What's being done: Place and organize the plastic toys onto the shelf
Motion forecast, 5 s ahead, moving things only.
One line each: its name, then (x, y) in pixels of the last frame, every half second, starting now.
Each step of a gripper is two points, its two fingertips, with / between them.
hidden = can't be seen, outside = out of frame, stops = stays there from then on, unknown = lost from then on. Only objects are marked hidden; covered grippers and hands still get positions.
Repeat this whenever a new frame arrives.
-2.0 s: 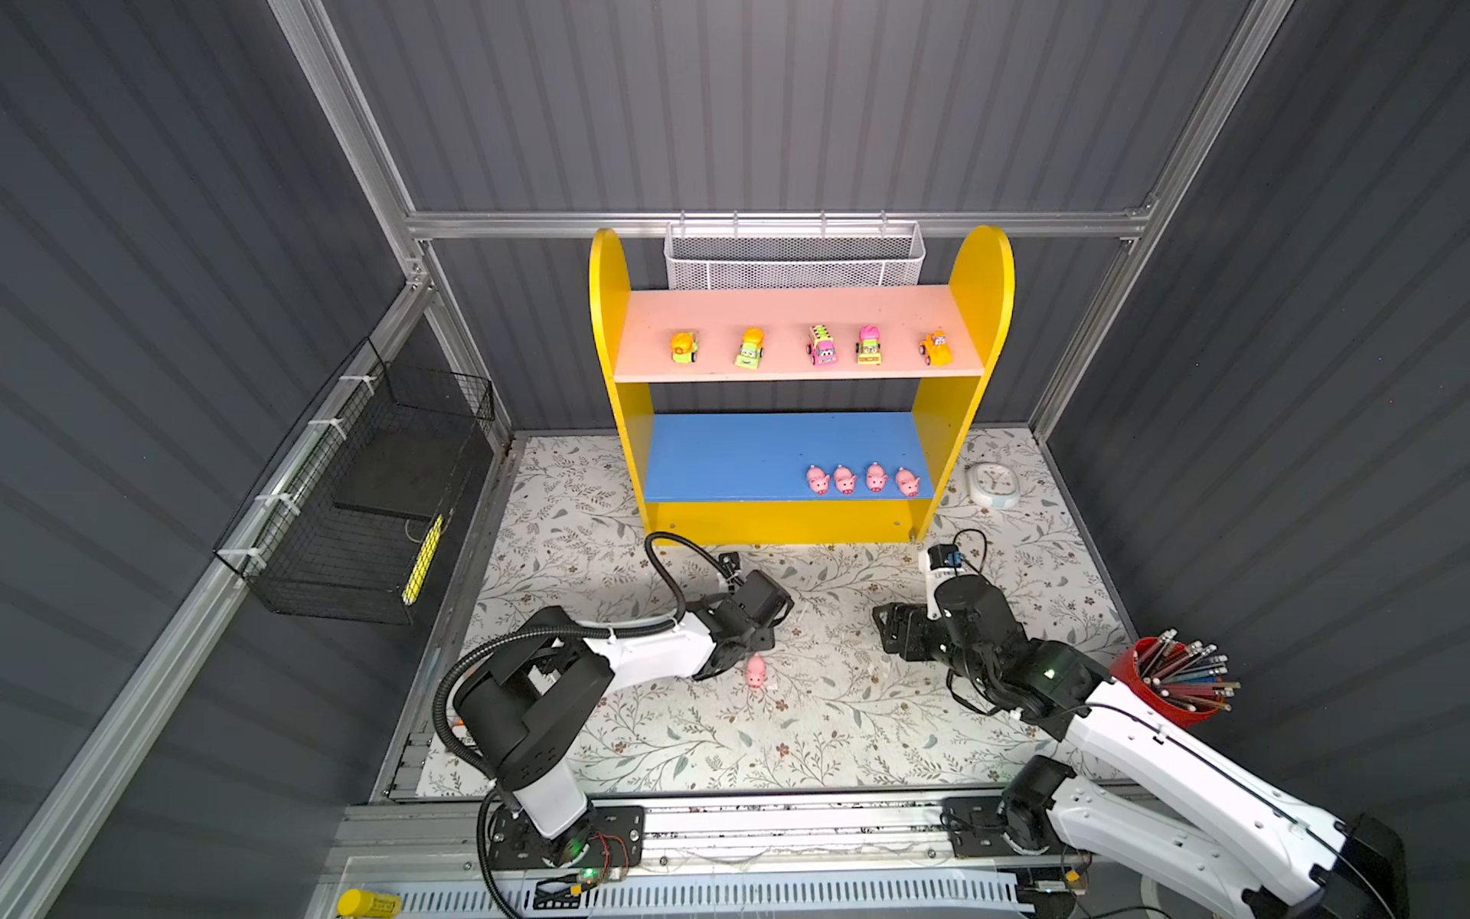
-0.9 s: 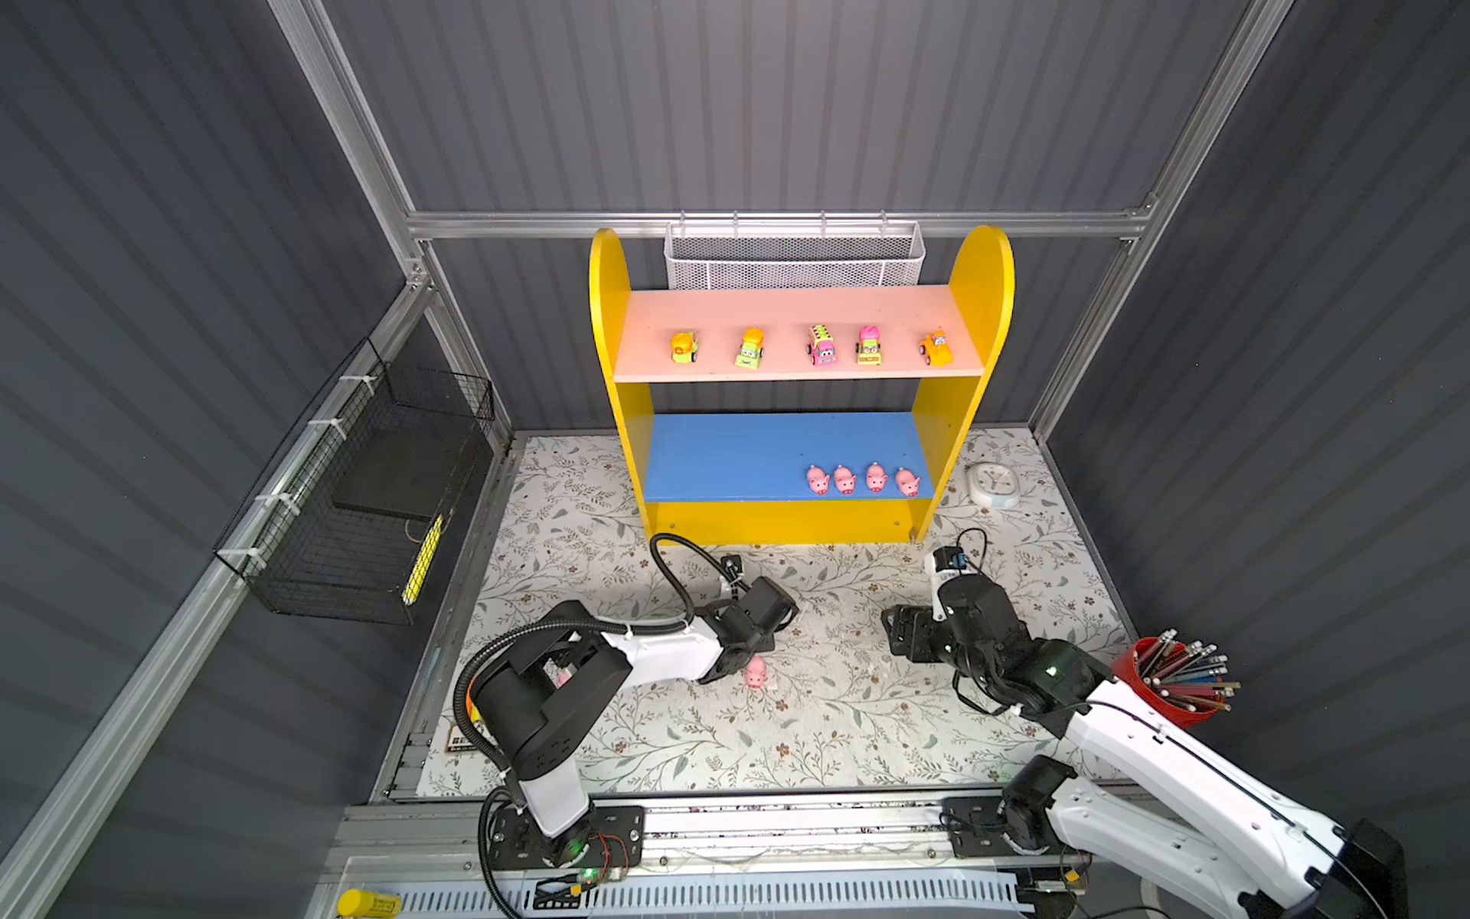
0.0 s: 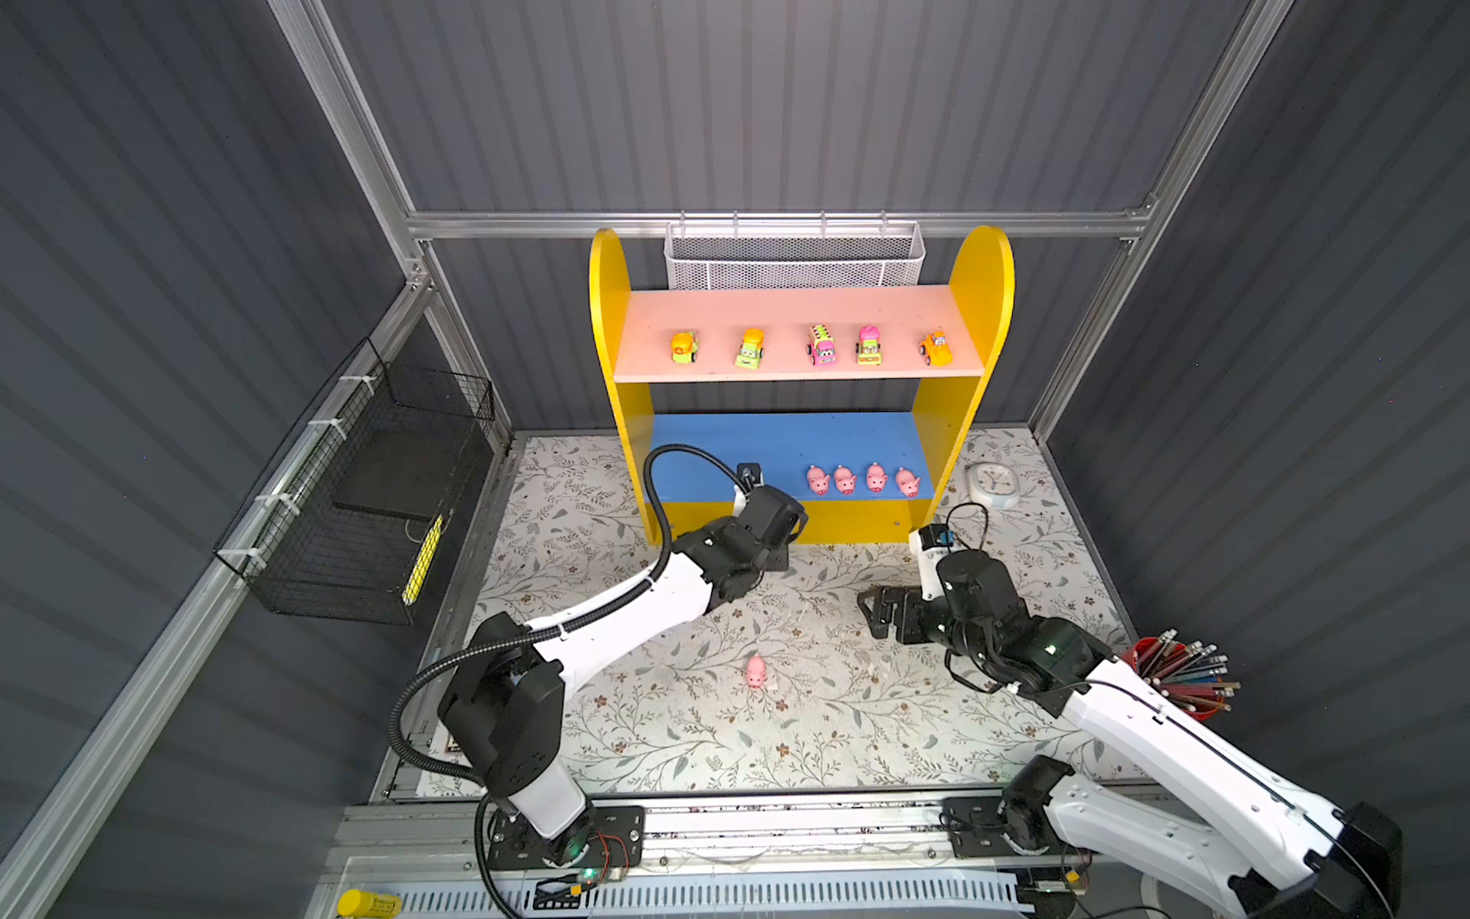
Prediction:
robot's left gripper: (750, 532)/(766, 532) (764, 484)/(779, 484) (775, 480)/(790, 480) (774, 476)/(802, 475) (768, 478)/(801, 477) (745, 490)/(783, 489) (658, 592)/(699, 584) (569, 658)/(611, 635) (556, 678)/(596, 648) (567, 688)/(602, 662) (585, 677)/(613, 655)
robot's right gripper: (859, 599)/(913, 597) (853, 584)/(906, 580) (866, 578)/(921, 575) (875, 577)/(931, 576) (876, 578)/(932, 577) (874, 579)/(929, 578) (853, 592)/(903, 589) (831, 598)/(876, 593) stops

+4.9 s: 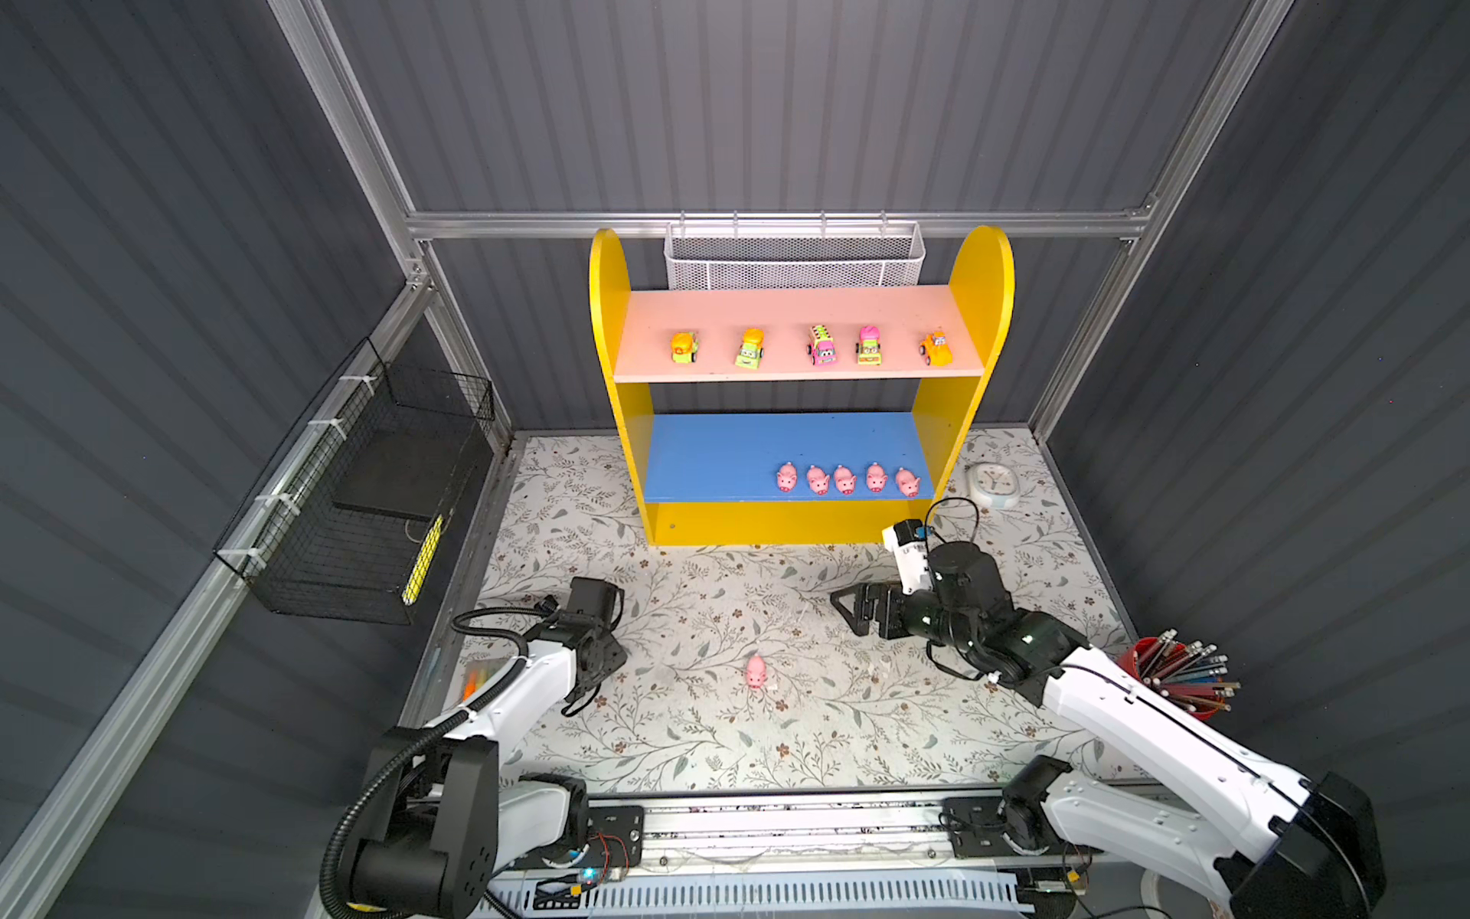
robot's left gripper: (581, 677)/(606, 658) (609, 671)/(639, 651) (596, 662)/(632, 638) (593, 651)/(628, 630) (595, 662)/(624, 644) (600, 658)/(619, 646) (609, 654)/(618, 650) (668, 595)/(679, 593) (705, 544)/(716, 544) (706, 501)/(718, 501) (693, 482)/(705, 482)
robot's right gripper: (831, 598)/(876, 594) (835, 599)/(881, 595) (838, 598)/(885, 594) (811, 624)/(856, 615) (803, 625)/(847, 616) (803, 625)/(848, 615) (805, 623)/(851, 613) (820, 617)/(868, 608) (834, 613)/(884, 605) (841, 606)/(892, 600) (842, 599)/(893, 595)

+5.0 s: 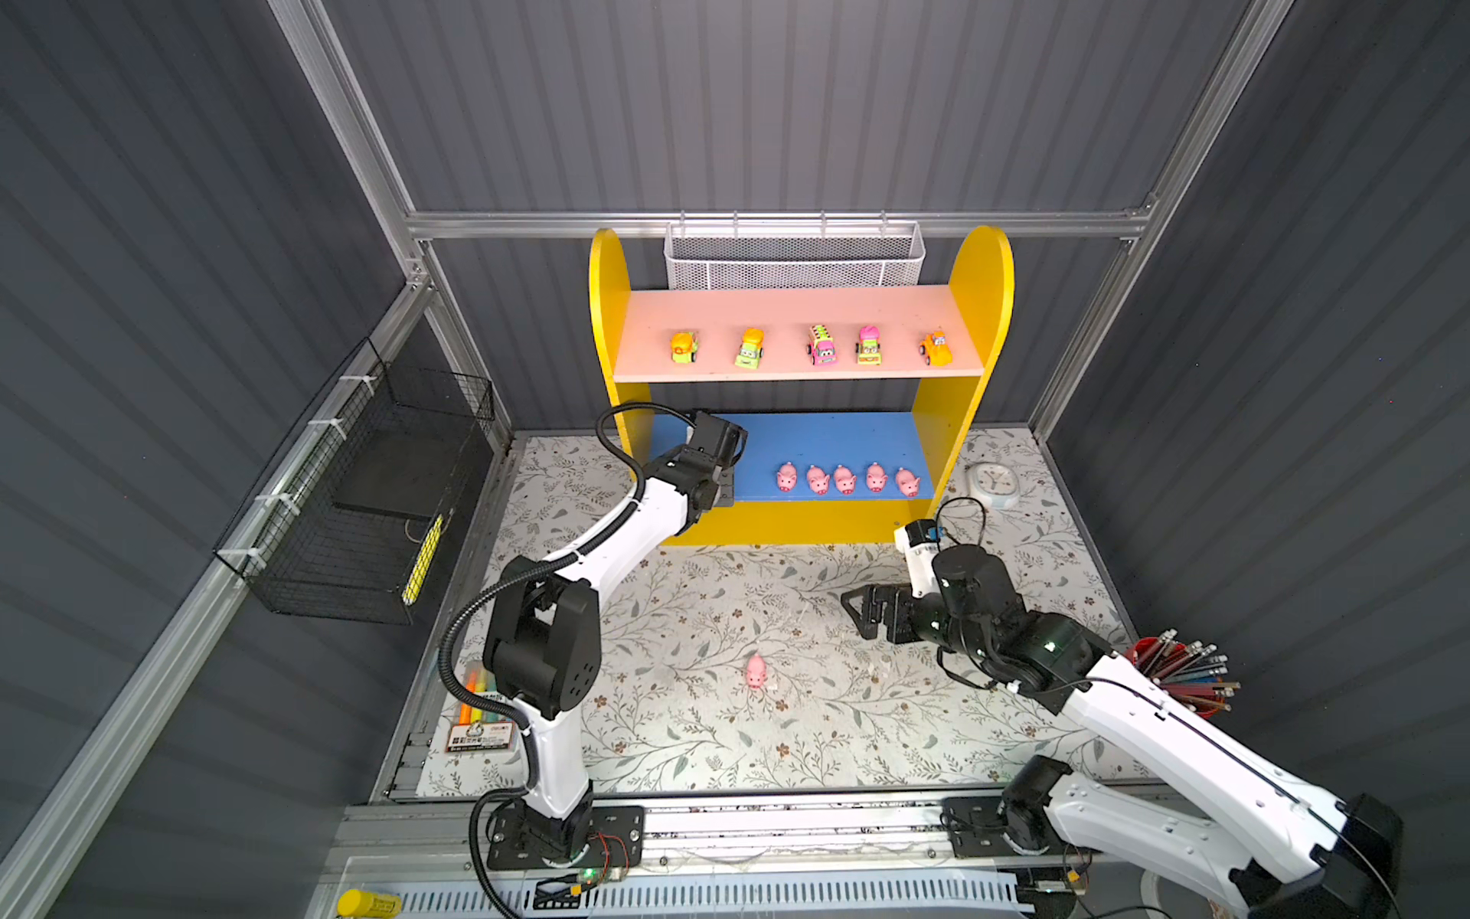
robot's left gripper: (693, 481)/(705, 481) (690, 469)/(707, 470) (684, 469)/(712, 470) (678, 473)/(720, 474) (685, 477)/(731, 478) (651, 574)/(702, 572) (607, 644)/(669, 632) (605, 652)/(666, 638) (604, 658)/(666, 644) (608, 644)/(671, 631) (625, 604)/(688, 596)
robot's right gripper: (842, 599)/(893, 595) (847, 590)/(896, 588) (846, 587)/(894, 585) (846, 587)/(894, 585) (850, 590)/(898, 589) (803, 640)/(855, 630) (759, 678)/(812, 669) (733, 675)/(771, 669) (744, 676)/(763, 673) (755, 585)/(773, 583) (753, 488)/(770, 487)

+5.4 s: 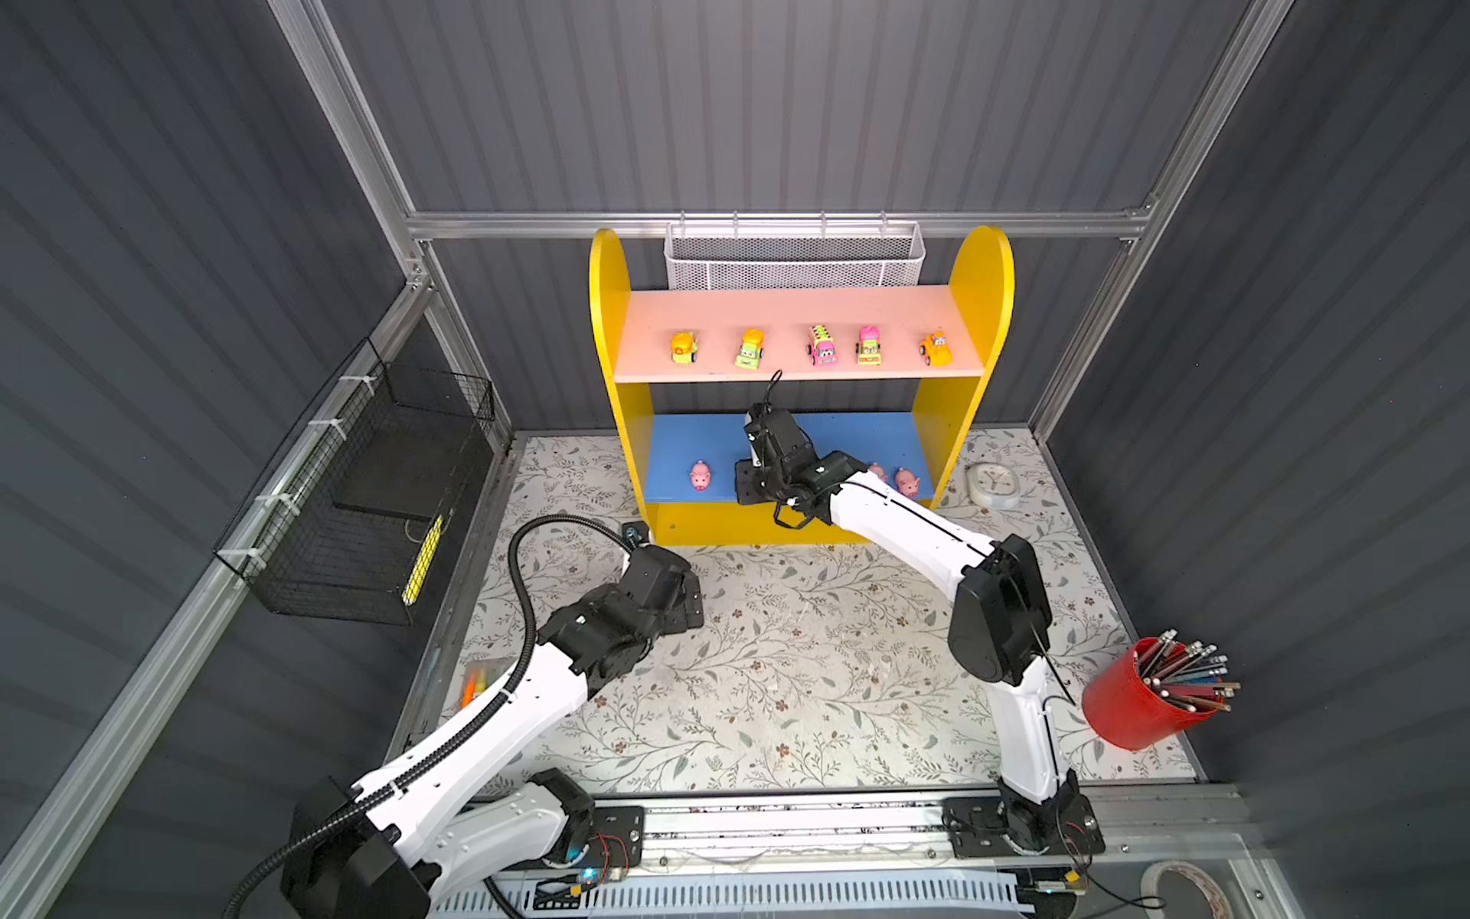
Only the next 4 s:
robot's left gripper: (628, 596)/(691, 589) (628, 596)/(691, 589) (628, 596)/(691, 589) (620, 593)/(684, 585) (603, 585)/(669, 580) (565, 562)/(626, 555) (545, 579)/(601, 568) (556, 563)/(610, 553) (556, 565)/(611, 555)
robot's right gripper: (736, 478)/(752, 476) (733, 485)/(752, 482) (727, 486)/(758, 482) (730, 496)/(770, 490) (792, 575)/(845, 561) (883, 609)/(941, 604) (940, 585)/(1004, 592) (975, 560)/(1035, 574) (957, 543)/(1012, 549)

